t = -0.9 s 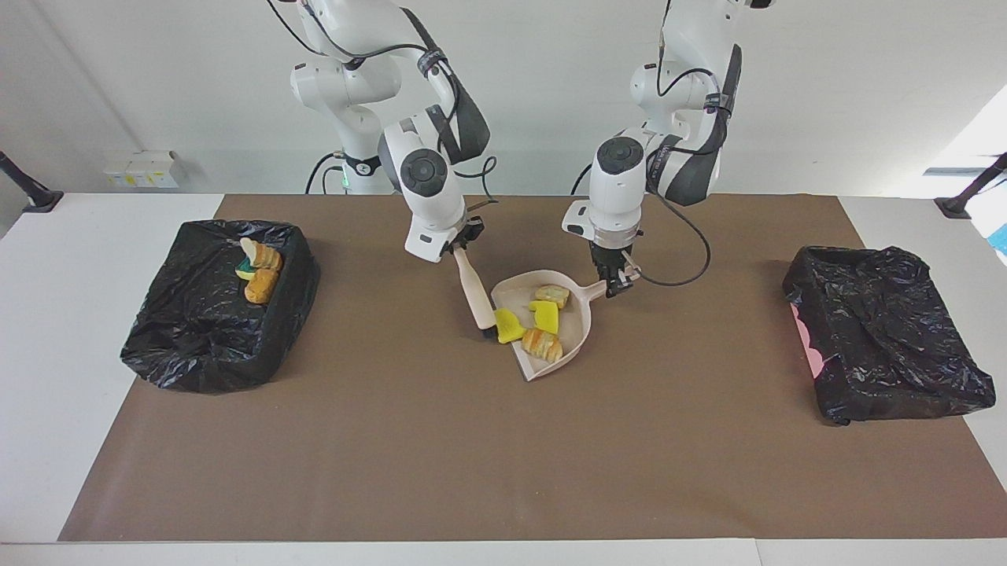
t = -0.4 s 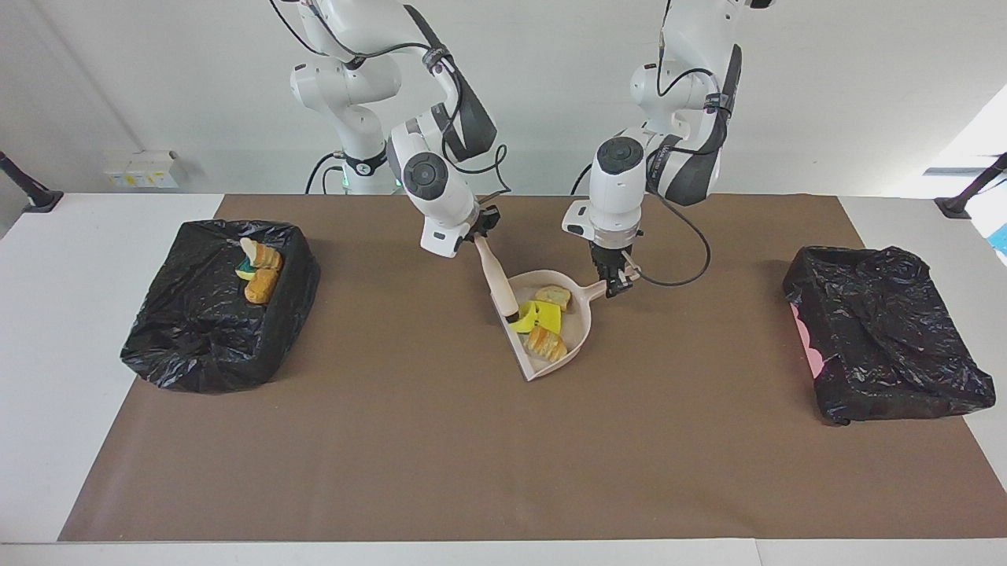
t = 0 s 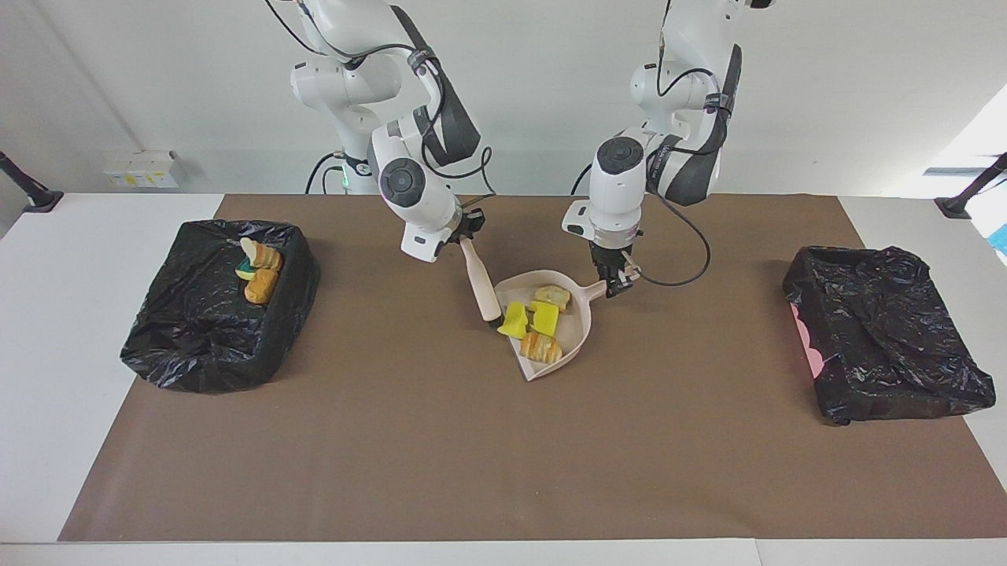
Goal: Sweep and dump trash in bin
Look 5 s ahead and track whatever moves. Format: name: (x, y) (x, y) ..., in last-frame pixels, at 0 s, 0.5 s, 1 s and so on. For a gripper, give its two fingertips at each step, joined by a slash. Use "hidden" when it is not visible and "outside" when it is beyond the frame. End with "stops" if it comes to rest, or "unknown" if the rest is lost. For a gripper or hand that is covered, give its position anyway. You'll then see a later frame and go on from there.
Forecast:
beige hand brush: (480, 281) (469, 283) (456, 286) (473, 273) (511, 250) (537, 243) stops
pale pink dustpan: (546, 319) (546, 319) (572, 319) (653, 296) (762, 266) (886, 261) (939, 277) (963, 274) (970, 266) (967, 259) (928, 274)
notched yellow sponge piece: (513, 321) (513, 321) (535, 318) (618, 285) (728, 253) (854, 254) (900, 276) (890, 292) stops
rectangular yellow sponge piece: (544, 318) (544, 318) (568, 318) (648, 293) (758, 262) (889, 255) (939, 273) (937, 277) (937, 276) (929, 301) (925, 311)
striped croissant piece: (541, 347) (541, 347) (562, 347) (638, 323) (753, 291) (903, 287) (948, 307) (928, 320) (908, 332) stops
pale bread piece: (551, 296) (551, 296) (577, 297) (658, 275) (762, 246) (879, 236) (933, 248) (912, 250) (890, 269) (886, 275) hidden
robot's left gripper: (604, 287)/(610, 297) (604, 287)/(610, 297) (631, 292)/(637, 303) (713, 276)/(720, 287) (831, 248)/(840, 260) (954, 218)/(969, 226) outside outside outside outside (1005, 207)/outside
robot's right gripper: (459, 241)/(469, 236) (444, 242)/(455, 237) (441, 240)/(452, 238) (459, 233)/(471, 233) (502, 207)/(512, 207) (526, 209)/(536, 209) (521, 210)/(552, 211) (498, 219)/(541, 219) (470, 228)/(516, 229) (408, 233)/(458, 228) (329, 245)/(384, 242)

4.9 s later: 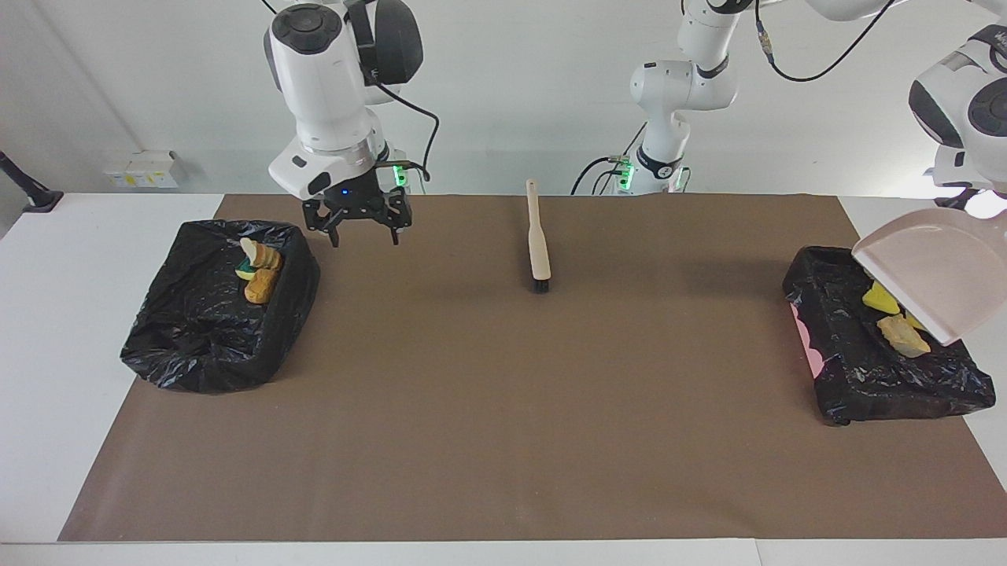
pale pink dustpan: (941, 269) (828, 312) (727, 341) (632, 365) (568, 387) (546, 400) stops
robot's left gripper: outside (879, 244)/(896, 253) (748, 268)/(765, 273) (620, 291)/(635, 292) (551, 317)/(566, 317) (532, 337)/(546, 336) (529, 340)/(560, 340) (557, 317)/(605, 313) (647, 252)/(701, 252) (737, 201)/(795, 203) (759, 183)/(819, 186)
robot's right gripper: (338, 243)/(393, 241) (283, 237)/(340, 238) (268, 226)/(325, 228) (233, 225)/(288, 231) (203, 221)/(258, 225) (203, 205)/(260, 211) (200, 195)/(258, 201) (202, 195)/(260, 200) stops

